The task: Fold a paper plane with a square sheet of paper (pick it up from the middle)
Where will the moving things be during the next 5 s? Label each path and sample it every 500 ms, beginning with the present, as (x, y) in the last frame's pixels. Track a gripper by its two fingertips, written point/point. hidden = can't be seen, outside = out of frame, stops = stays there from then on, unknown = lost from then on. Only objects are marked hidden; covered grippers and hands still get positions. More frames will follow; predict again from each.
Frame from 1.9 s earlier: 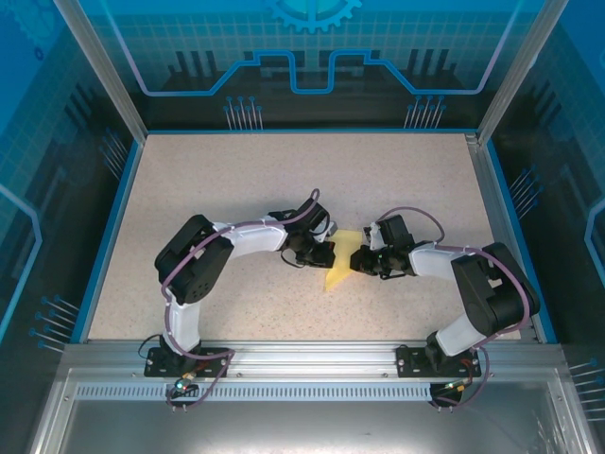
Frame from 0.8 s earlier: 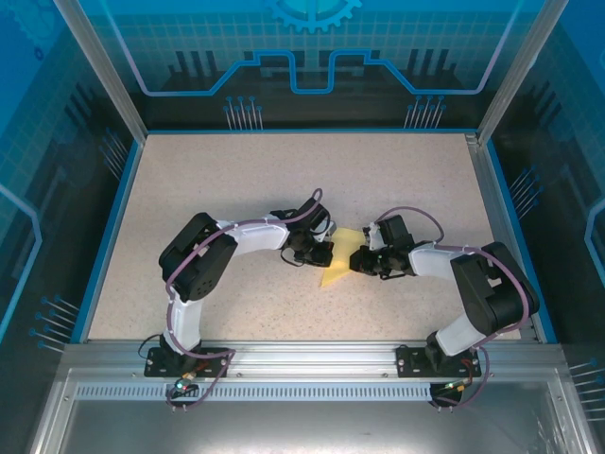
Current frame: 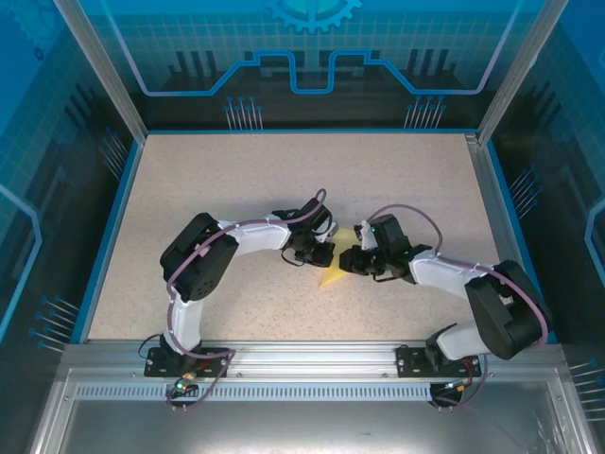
robot's right gripper: (339, 263)/(341, 264) (325, 278)/(327, 279) (322, 279)/(324, 279) (322, 279)/(324, 280) (322, 280)/(323, 280) (320, 280)/(321, 280) (324, 283)/(326, 283) (328, 276)/(329, 276) (327, 278)/(329, 278) (324, 278)/(326, 279) (340, 266)/(341, 266)

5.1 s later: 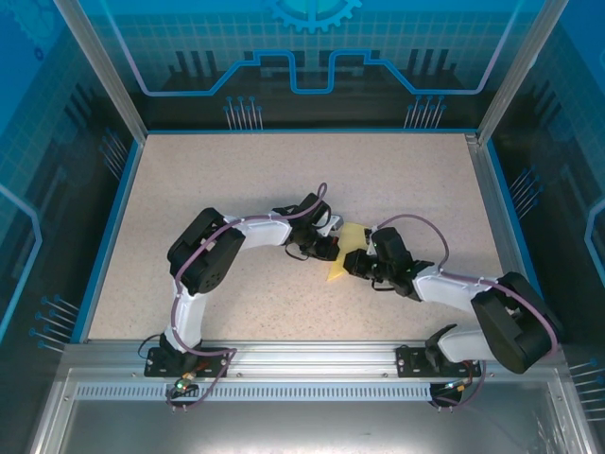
robot's left gripper: (334, 259)/(334, 259) (334, 259)/(334, 260) (334, 259)/(334, 259) (334, 259)/(335, 259) (333, 258)/(338, 259) (319, 259)/(328, 261) (321, 257)/(327, 259) (319, 258)/(324, 259) (329, 258)/(331, 259) (328, 265)/(329, 265) (327, 262)/(327, 262)
robot's right gripper: (345, 261)/(346, 262) (346, 266)/(347, 267) (357, 264)/(359, 265) (358, 253)/(360, 254) (366, 256)/(369, 257) (361, 251)/(369, 255) (356, 252)/(364, 257) stops

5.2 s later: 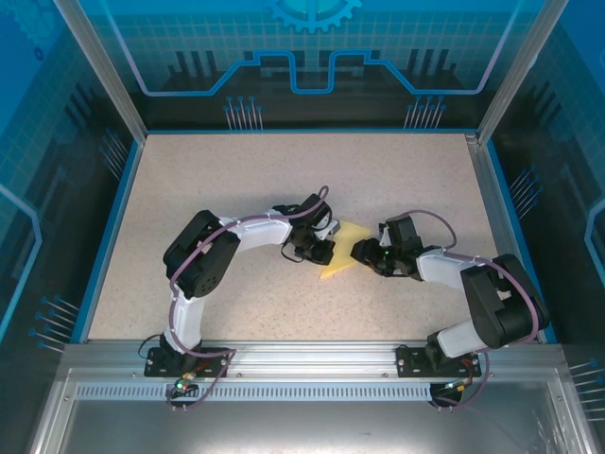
yellow folded paper: (345, 247) (345, 247) (347, 249) (349, 254) (352, 258) stops
robot's left gripper: (327, 262)/(327, 262) (327, 263)/(327, 263) (330, 265)/(330, 265) (333, 272)/(333, 272) (338, 276)/(338, 276) stops
robot's right gripper: (353, 254)/(363, 261) (350, 252)/(360, 259) (349, 252)/(359, 259) (349, 259)/(358, 268) (352, 269)/(362, 278) stops

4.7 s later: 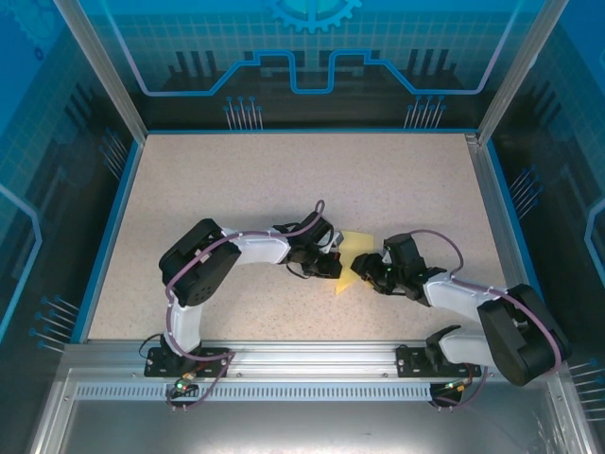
robot's right gripper: (353, 267)/(363, 276) (352, 267)/(362, 276) (352, 263)/(362, 272) (351, 264)/(361, 273) (350, 268)/(360, 277) (349, 268)/(359, 278) (350, 266)/(359, 275) (352, 265)/(357, 269) (352, 263)/(354, 265) (346, 261)/(348, 263) (341, 262)/(343, 263)

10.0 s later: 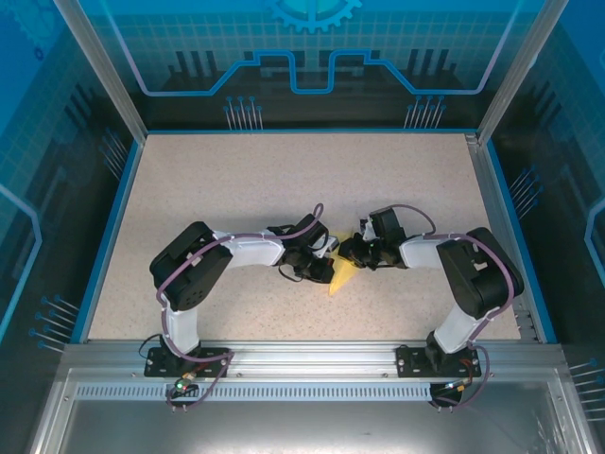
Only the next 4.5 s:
robot's left gripper: (329, 280)/(329, 280) (326, 277)/(326, 278) (337, 271)/(337, 271) (337, 275)/(337, 275) (332, 282)/(333, 282) (330, 286)/(331, 286) (327, 299)/(327, 299) (340, 281)/(340, 281) (332, 288)/(333, 288) (333, 292)/(333, 292)

